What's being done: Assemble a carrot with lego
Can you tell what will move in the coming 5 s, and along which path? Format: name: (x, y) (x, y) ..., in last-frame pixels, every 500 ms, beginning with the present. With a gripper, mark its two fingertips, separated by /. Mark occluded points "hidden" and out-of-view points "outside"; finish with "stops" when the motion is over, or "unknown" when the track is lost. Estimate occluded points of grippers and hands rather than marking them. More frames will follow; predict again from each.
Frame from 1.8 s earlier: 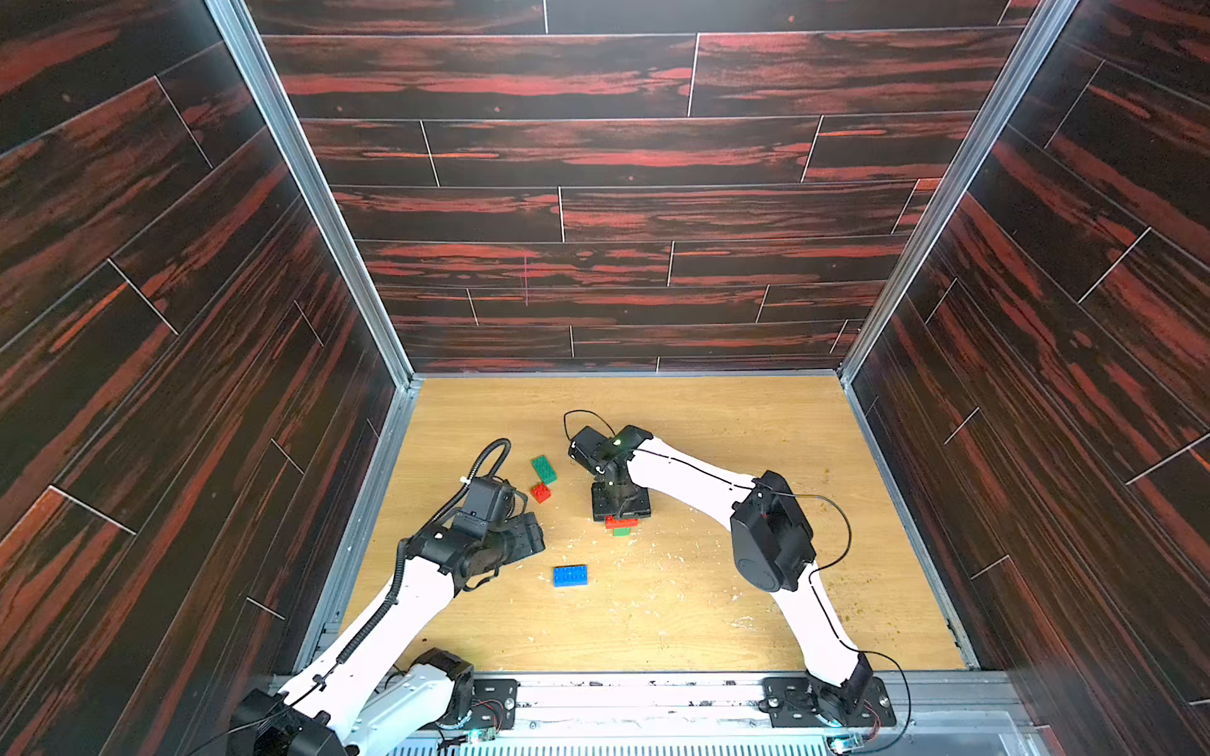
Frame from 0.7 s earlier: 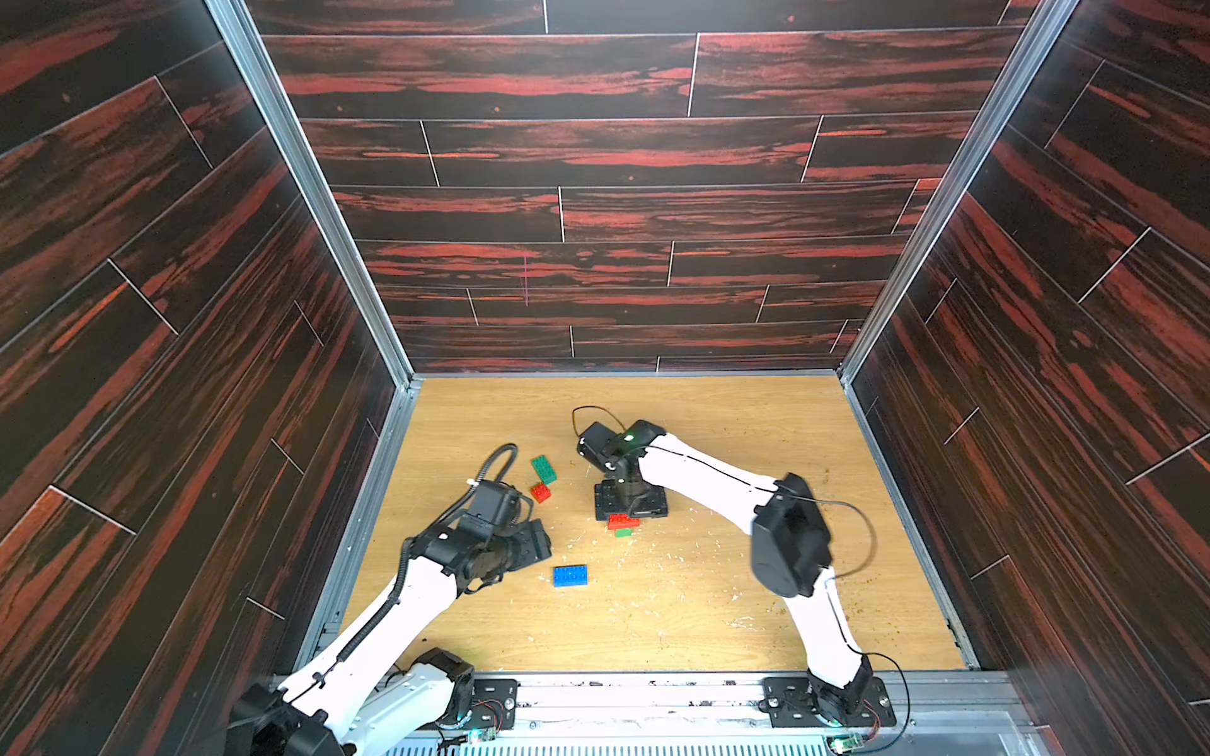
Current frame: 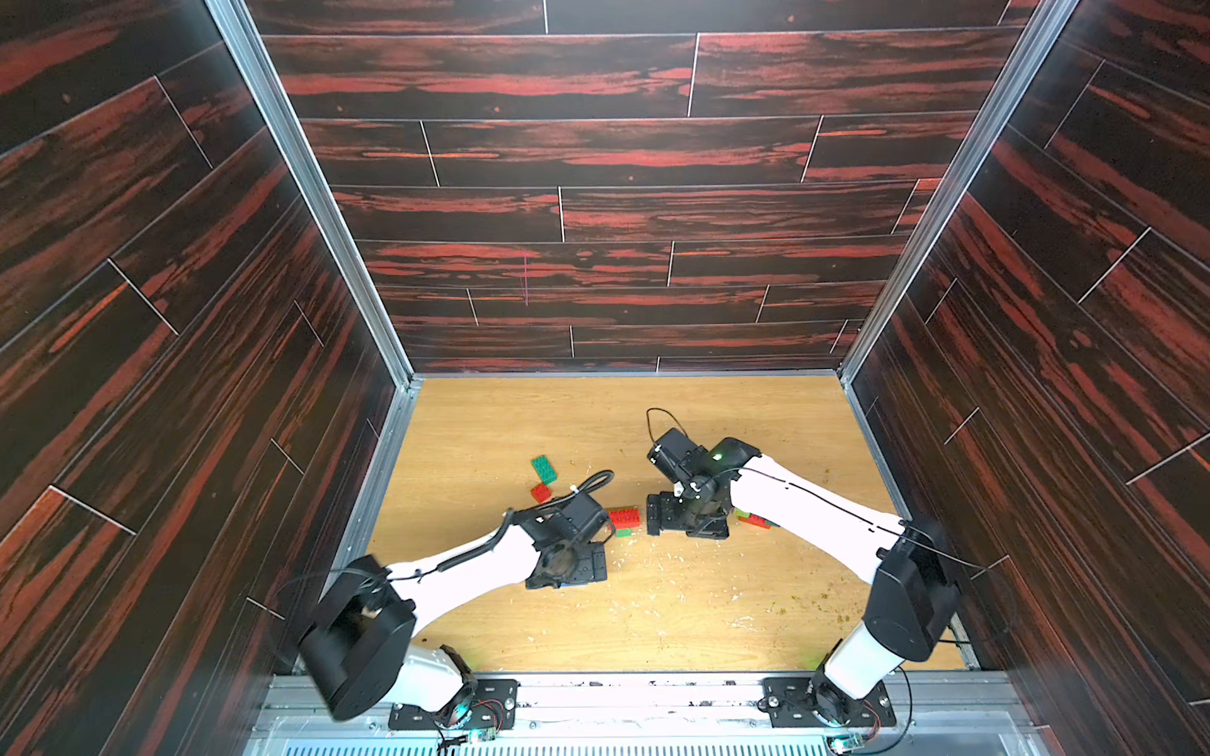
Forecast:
blue lego brick: hidden (571, 576) (571, 576) (571, 576) (569, 573) hidden (622, 520) stops
robot's left gripper: (548, 574)/(596, 568) (553, 576)/(593, 570) (556, 578)/(589, 573) (558, 577)/(591, 572) (555, 572)/(587, 567) (565, 535)/(598, 529) (603, 517)/(635, 513) stops
robot's right gripper: (652, 530)/(698, 534) (659, 530)/(706, 535) (660, 527)/(706, 531) (662, 525)/(707, 530) (662, 525)/(707, 531) (670, 535)/(711, 546) (681, 541)/(719, 557) stops

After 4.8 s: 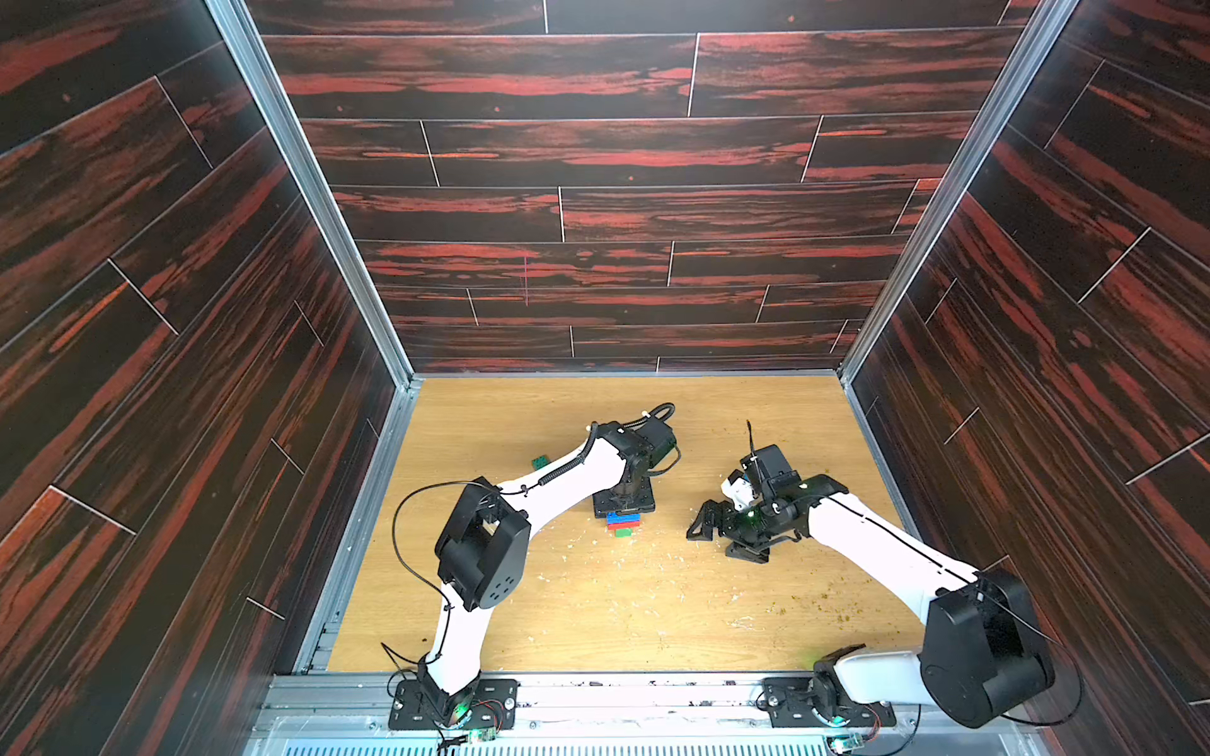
robot's left gripper: (607, 513)/(638, 509) (608, 515)/(638, 511) (608, 515)/(639, 512) (608, 515)/(638, 512) (608, 515)/(638, 512) (602, 516)/(640, 513) (578, 489)/(626, 482) (524, 476)/(569, 466) (534, 484)/(576, 475) (552, 472)/(592, 461) (552, 459)/(593, 454)

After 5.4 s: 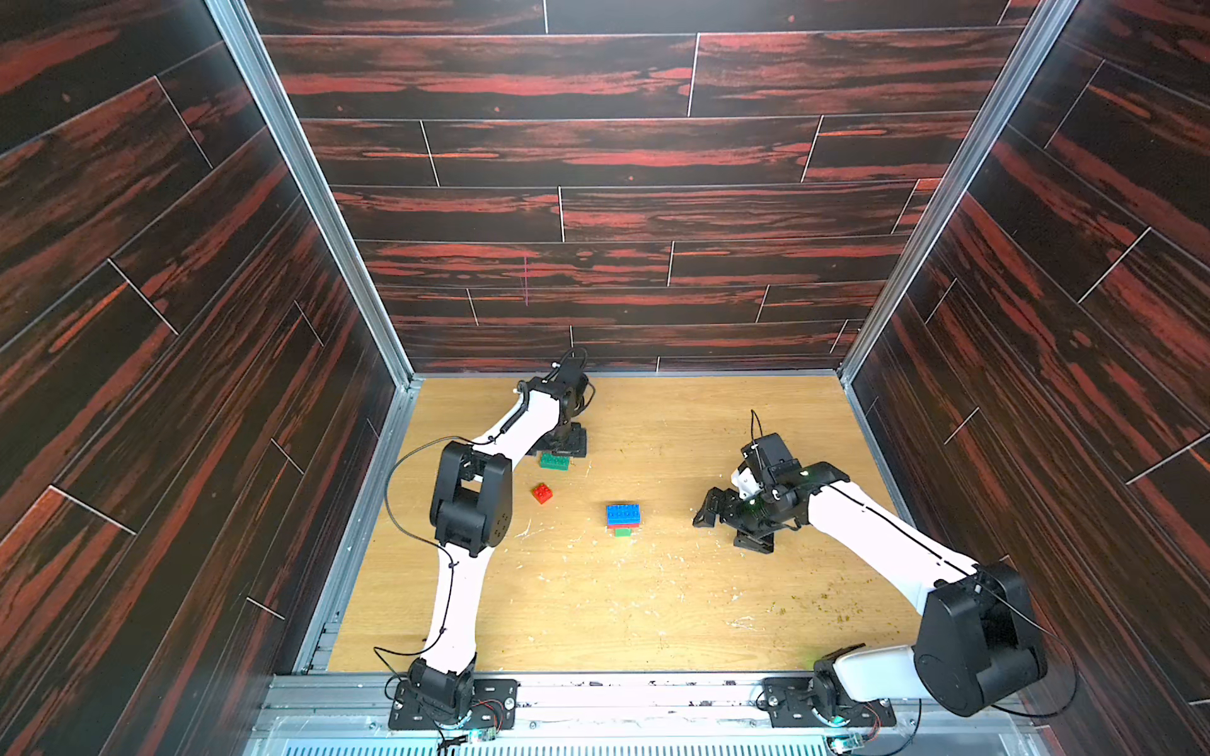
dark green lego brick: (554, 461) (555, 461) (557, 461) (558, 461) (558, 462) (560, 464) (585, 477) (617, 498) (622, 505) stops
robot's left gripper: (538, 453)/(574, 454) (542, 460)/(574, 463) (544, 462)/(573, 465) (545, 457)/(573, 458) (545, 461)/(573, 462) (546, 464)/(573, 464) (572, 471)/(603, 470) (604, 500)/(637, 497) (609, 506)/(640, 503) stops

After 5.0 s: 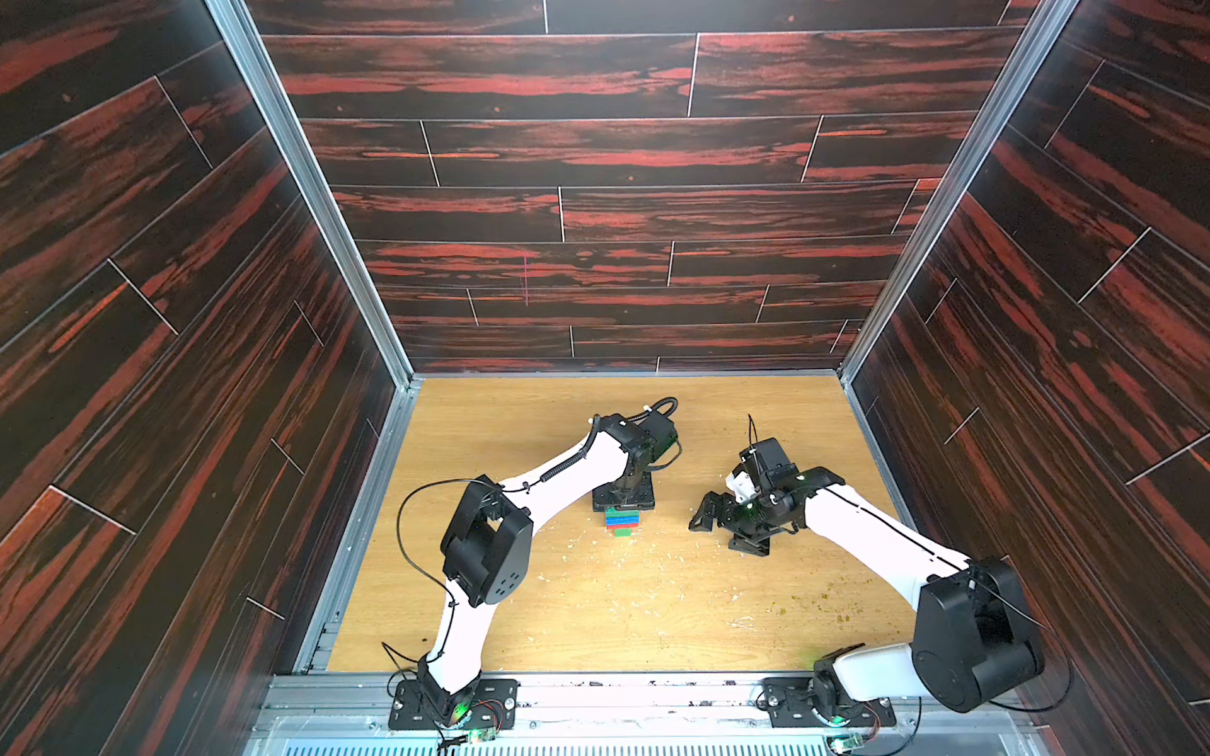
robot's left gripper: (607, 509)/(639, 508) (610, 514)/(641, 512) (610, 513)/(641, 513) (610, 514)/(641, 514) (610, 513)/(642, 513) (610, 512)/(642, 513) (609, 514)/(645, 515) (599, 505)/(647, 506) (542, 480)/(582, 470) (526, 495)/(553, 478) (528, 496)/(550, 482)

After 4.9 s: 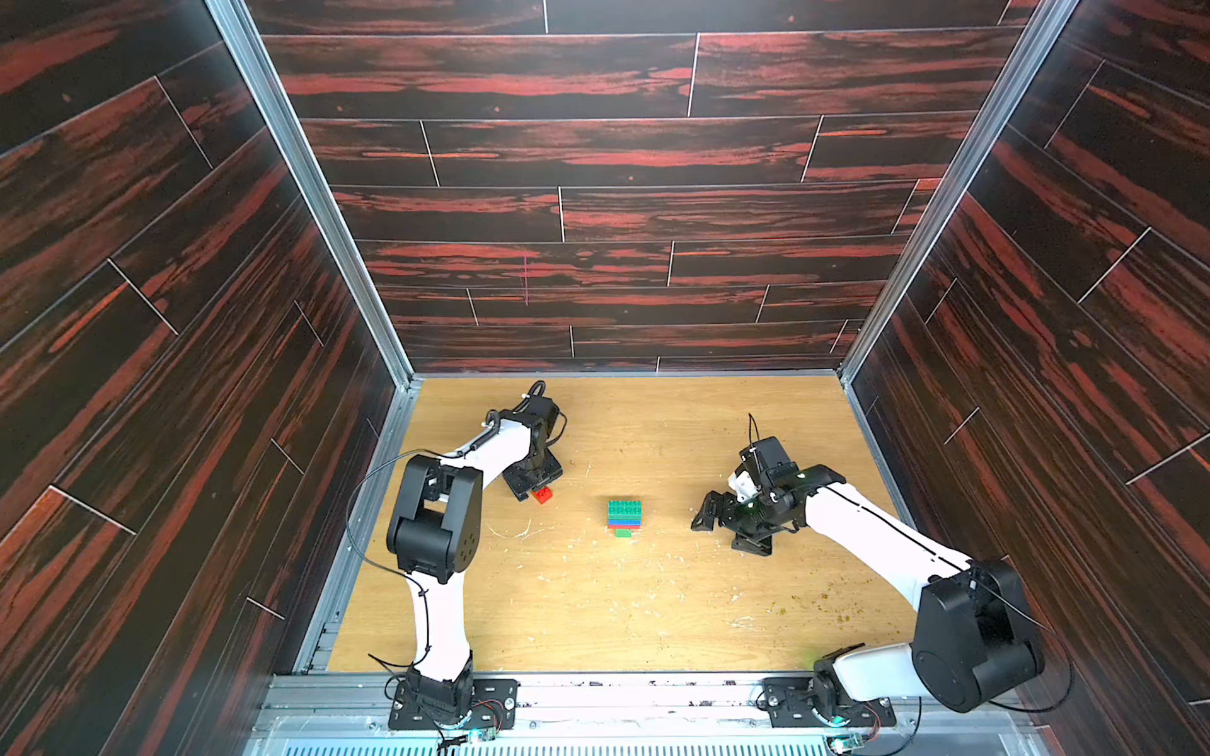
small red lego brick: (541, 491) (541, 491) (544, 493) (548, 495) (563, 488) (593, 482) (626, 495) (624, 503) stops
robot's left gripper: (527, 496)/(549, 482) (532, 497)/(551, 486) (537, 497)/(553, 488) (542, 497)/(555, 491) (557, 487)/(570, 482) (590, 474)/(606, 470) (619, 493)/(635, 492) (617, 499)/(633, 499) stops

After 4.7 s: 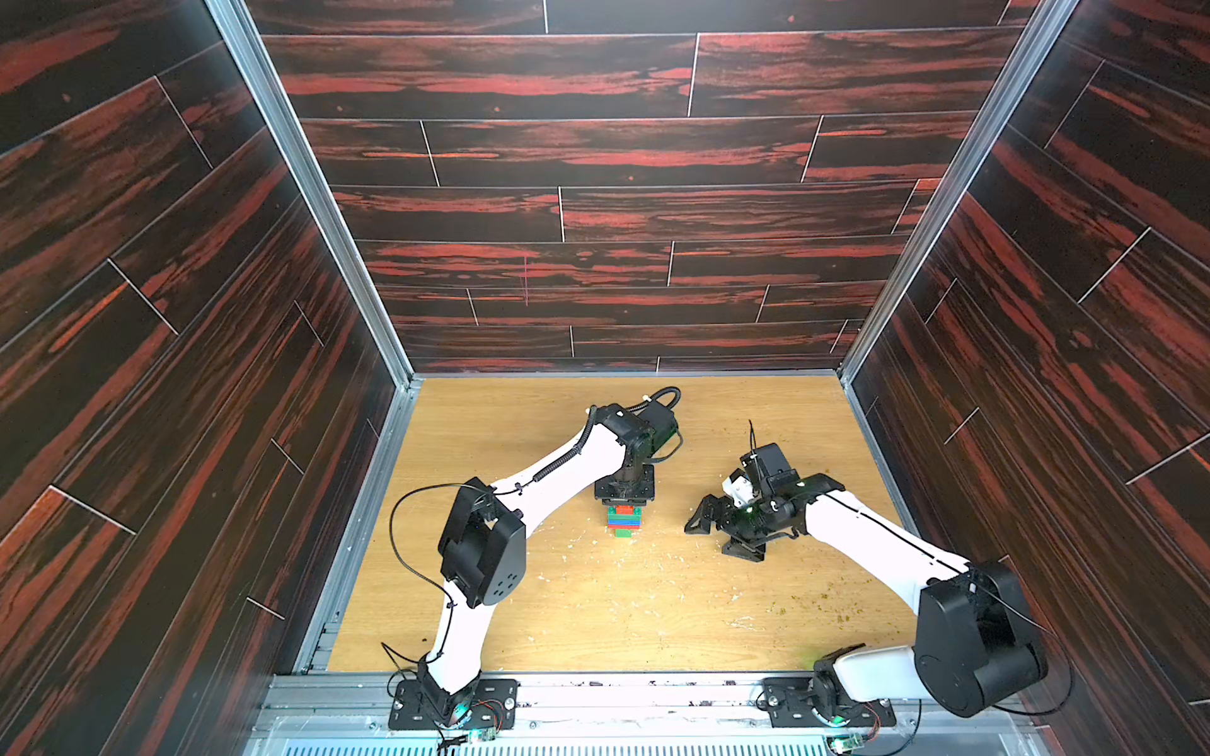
robot's left gripper: (616, 503)/(632, 504) (616, 504)/(632, 505) (616, 505)/(632, 506) (617, 506)/(633, 507) (617, 505)/(633, 506) (616, 505)/(636, 507) (616, 498)/(637, 500) (614, 480)/(643, 482) (583, 486)/(622, 487) (562, 490)/(606, 488) (554, 494)/(599, 491)
robot's right gripper: (686, 529)/(721, 550) (686, 529)/(721, 550) (686, 529)/(721, 550) (688, 528)/(723, 549) (688, 526)/(723, 547) (688, 526)/(723, 547) (688, 526)/(723, 547) (697, 499)/(738, 510) (742, 472)/(784, 487) (732, 474)/(769, 491) (728, 489)/(765, 508)

